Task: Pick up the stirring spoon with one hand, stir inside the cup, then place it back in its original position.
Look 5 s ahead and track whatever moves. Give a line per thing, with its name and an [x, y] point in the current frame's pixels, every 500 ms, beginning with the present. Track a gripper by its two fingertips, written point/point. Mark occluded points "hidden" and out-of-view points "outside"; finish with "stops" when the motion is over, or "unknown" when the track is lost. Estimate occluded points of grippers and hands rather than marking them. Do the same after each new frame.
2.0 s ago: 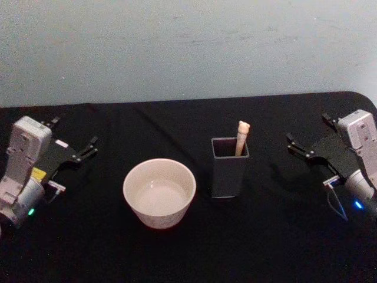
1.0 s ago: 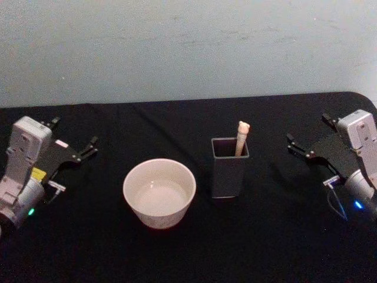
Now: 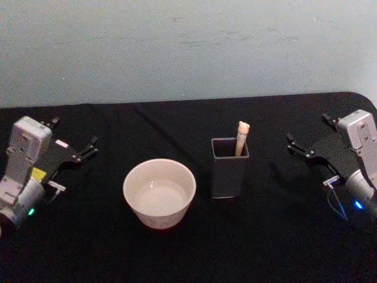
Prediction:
metal spoon with beige handle: [237, 157] [237, 157] [237, 157] [237, 157] [237, 157] [237, 157] [237, 157] [237, 157] [237, 157] [235, 154] [233, 140]
robot's right gripper: [291, 137]/[325, 118] [291, 137]/[325, 118] [286, 134]/[319, 115] [268, 138]/[296, 117] [247, 144]/[270, 124] [230, 141]/[252, 121] [226, 140]/[248, 119] [228, 137]/[246, 121] [234, 132]/[241, 125] [235, 131]/[240, 126] [233, 111]/[238, 106]

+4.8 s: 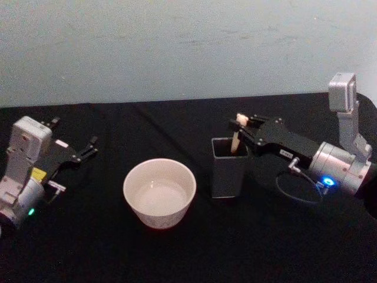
metal spoon with beige handle: [233, 150] [232, 125] [230, 100] [195, 105] [169, 128] [160, 148] [160, 162] [163, 166] [170, 165] [169, 178] [160, 183]
robot's right gripper: [234, 122]/[238, 117] [236, 92]/[241, 87] [233, 69]/[238, 62] [193, 76]/[198, 69] [164, 101]/[167, 93] [154, 124]/[158, 116] [154, 139]/[156, 131] [156, 143]/[159, 135] [164, 143]/[168, 135] [172, 152]/[175, 144] [152, 165]/[154, 156]

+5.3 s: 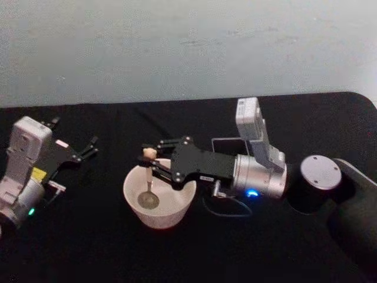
metal spoon with beige handle: [149, 180] [157, 168] [170, 166] [173, 169] [166, 168] [159, 168] [164, 169] [172, 176] [169, 185] [156, 177] [161, 168]
robot's right gripper: [142, 158]/[145, 150] [150, 146]/[153, 138] [164, 143]/[167, 135] [169, 154]/[172, 146] [149, 164]/[152, 156] [143, 150]/[146, 142] [159, 144]/[162, 136] [170, 153]/[174, 146] [160, 167]/[163, 159] [145, 154]/[148, 146] [154, 145]/[158, 138]

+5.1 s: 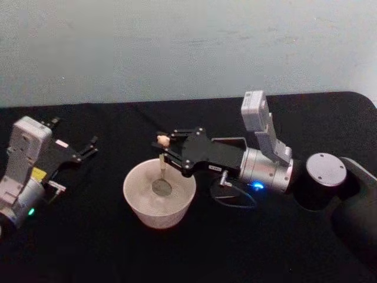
metal spoon with beige handle: [162, 167] [167, 177] [169, 186] [152, 183] [160, 165] [168, 149] [175, 132] [192, 116] [220, 108] [231, 117] [234, 129]
robot's right gripper: [156, 144]/[159, 137] [170, 151]/[174, 143] [162, 167]/[166, 159] [144, 160]/[148, 152] [155, 144]/[158, 137] [159, 136]/[163, 128] [164, 111]/[168, 102] [192, 90]/[196, 81] [223, 83]/[228, 75] [232, 93]/[237, 85] [234, 105]/[238, 97]

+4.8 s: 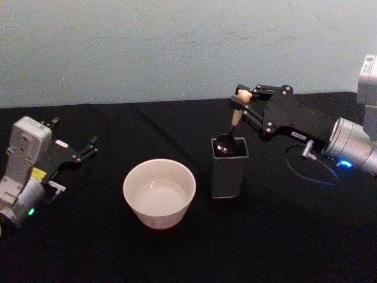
metal spoon with beige handle: [234, 123] [233, 140] [231, 152] [230, 159] [230, 161] [232, 160] [233, 159] stops
robot's right gripper: [234, 99]/[239, 91] [231, 117]/[236, 110] [228, 128]/[232, 122] [227, 136]/[231, 130] [227, 139]/[231, 133] [223, 141]/[233, 128] [219, 148]/[238, 122] [218, 143]/[238, 115] [240, 94]/[268, 70] [258, 113]/[289, 99] [253, 132]/[283, 119]

